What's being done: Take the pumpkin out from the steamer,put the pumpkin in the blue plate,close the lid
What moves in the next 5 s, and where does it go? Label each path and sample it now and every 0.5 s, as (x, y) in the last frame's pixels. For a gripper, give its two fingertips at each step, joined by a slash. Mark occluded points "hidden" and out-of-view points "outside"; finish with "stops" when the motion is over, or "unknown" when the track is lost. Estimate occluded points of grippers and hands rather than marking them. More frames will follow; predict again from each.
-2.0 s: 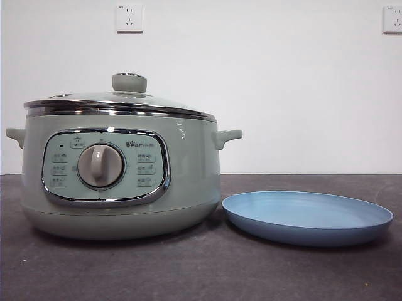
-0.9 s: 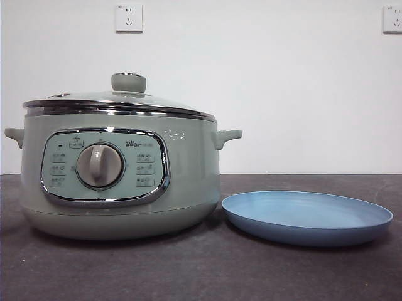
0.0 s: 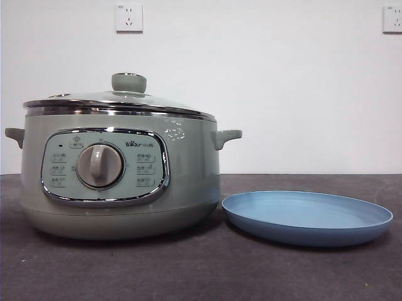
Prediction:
glass lid with knob: (121, 102) (121, 102) (121, 102) (121, 102) (121, 102) (120, 102) (116, 100) (110, 55) (75, 1) hidden hidden
left gripper: outside outside outside (102, 48)/(139, 26) (110, 84)/(151, 75) (115, 89)/(150, 86) (114, 85)/(146, 85) (107, 34)/(140, 34) outside outside outside
right gripper: outside outside outside outside outside outside outside outside (270, 0)/(310, 48) (149, 22)/(205, 63) (100, 126)/(157, 132)

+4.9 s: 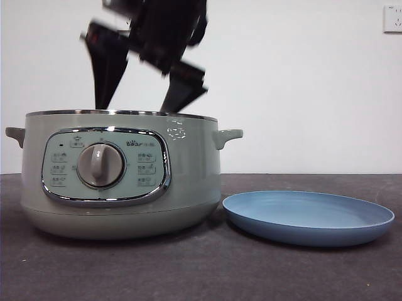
glass lid with knob: hidden hidden hidden hidden hidden hidden (60, 5) (87, 56) (113, 90) (123, 103) (123, 103)
orange pumpkin: hidden hidden (237, 37) (361, 36) (311, 147) (313, 191) (314, 202) stops
left gripper: outside outside outside outside outside outside outside (85, 46)/(120, 43) (108, 74)/(141, 71) (119, 89)/(151, 87) (118, 92)/(155, 87)
right gripper: (99, 115)/(157, 123) (102, 162)/(156, 165) (207, 37)/(261, 39) (330, 47)/(390, 38) (278, 149)/(339, 139) (278, 196)/(340, 184) (272, 140)/(334, 142) (294, 24)/(355, 43) (307, 0)/(368, 19) (312, 0)/(373, 18) (315, 0)/(378, 23)

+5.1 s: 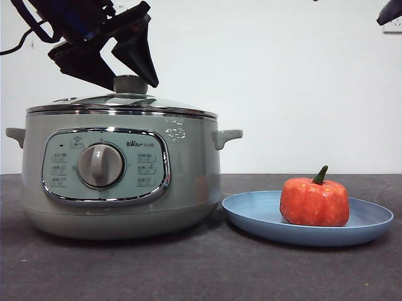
left gripper: (117, 92)/(156, 87) (73, 58)/(100, 47) outside outside outside outside outside outside outside outside outside
right gripper: (315, 1)/(379, 24) (322, 6)/(380, 26) outside outside outside outside outside outside outside outside outside

